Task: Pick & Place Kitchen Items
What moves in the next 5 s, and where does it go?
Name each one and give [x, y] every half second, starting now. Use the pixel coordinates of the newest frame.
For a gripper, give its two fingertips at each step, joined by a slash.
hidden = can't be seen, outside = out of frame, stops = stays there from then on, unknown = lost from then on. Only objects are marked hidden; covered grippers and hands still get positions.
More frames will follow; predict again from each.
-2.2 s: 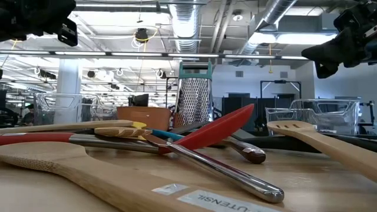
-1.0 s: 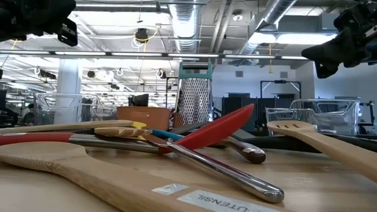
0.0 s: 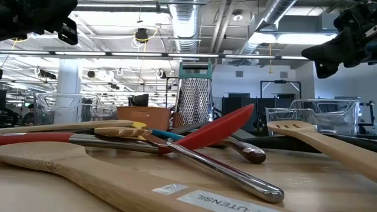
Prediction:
robot's right gripper: [303, 55]/[303, 55] [303, 55]/[303, 55] [303, 55]/[303, 55] [303, 55]/[303, 55] [303, 55]/[303, 55] [303, 55]/[303, 55] [301, 38]/[301, 38] [306, 8]/[306, 8] [301, 13]/[301, 13] [299, 12]/[299, 12] [308, 29]/[308, 29]

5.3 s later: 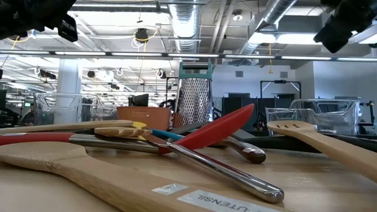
robot's left gripper: outside outside outside outside outside outside outside outside [80, 9]/[80, 9] [84, 15]/[84, 15] [84, 15]/[84, 15]
robot's right gripper: [315, 42]/[315, 42] [317, 61]/[317, 61] [328, 94]/[328, 94] [341, 105]/[341, 105] outside outside outside outside outside outside outside

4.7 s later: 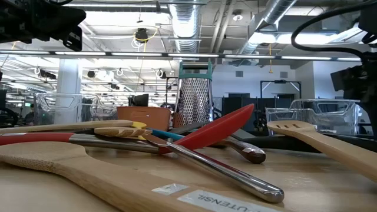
metal table knife: hidden hidden hidden hidden [329, 46] [300, 19] [281, 35] [254, 38] [238, 36] [223, 38] [210, 37]
robot's left gripper: [84, 15]/[84, 15] [84, 15]/[84, 14] [84, 14]/[84, 14] [84, 13]/[84, 13] [84, 11]/[84, 11] [84, 10]/[84, 10] [84, 9]/[84, 9] [98, 18]/[98, 18] [127, 37]/[127, 37] [155, 48]/[155, 48] [188, 46]/[188, 46]
robot's right gripper: outside outside outside outside [318, 48]/[317, 48] [285, 11]/[285, 12] [273, 36]/[273, 37] [243, 33]/[244, 34] [231, 33]/[231, 35] [217, 30]/[217, 32] [204, 28]/[204, 29]

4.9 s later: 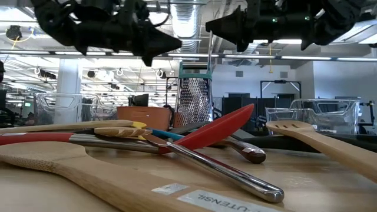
metal table knife: [210, 37] [210, 37] [210, 38] [210, 38] [210, 38] [210, 38] [210, 38] [210, 39] [210, 39] [193, 36] [176, 33]
robot's left gripper: [183, 44]/[183, 44] [196, 45]/[196, 45] [197, 45]/[197, 40] [207, 46]/[209, 38] [220, 51]/[223, 44] [220, 52]/[223, 46] [221, 52]/[221, 50] [221, 51]/[221, 51] [221, 52]/[221, 52] [221, 52]/[221, 52] [206, 43]/[206, 42]
robot's right gripper: [205, 27]/[206, 29] [204, 28]/[204, 29] [204, 27]/[204, 28] [204, 26]/[204, 28] [204, 26]/[204, 28] [204, 27]/[204, 28] [204, 28]/[204, 30] [204, 28]/[204, 30] [204, 27]/[204, 31] [210, 23]/[210, 28] [227, 31]/[227, 33]

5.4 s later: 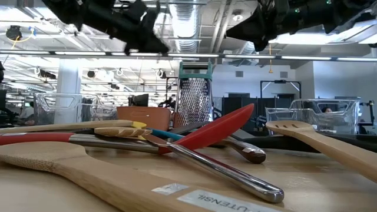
metal table knife: [162, 31] [153, 49] [150, 76] [149, 87] [152, 97] [153, 103] hidden hidden hidden hidden hidden
robot's left gripper: [165, 51]/[165, 51] [156, 74]/[156, 74] [149, 99]/[149, 98] [148, 101]/[148, 101] [148, 118]/[148, 118] [143, 124]/[144, 124] [143, 124]/[145, 123] [160, 107]/[163, 106] [168, 66]/[168, 66] [147, 23]/[147, 23] [134, 19]/[134, 19]

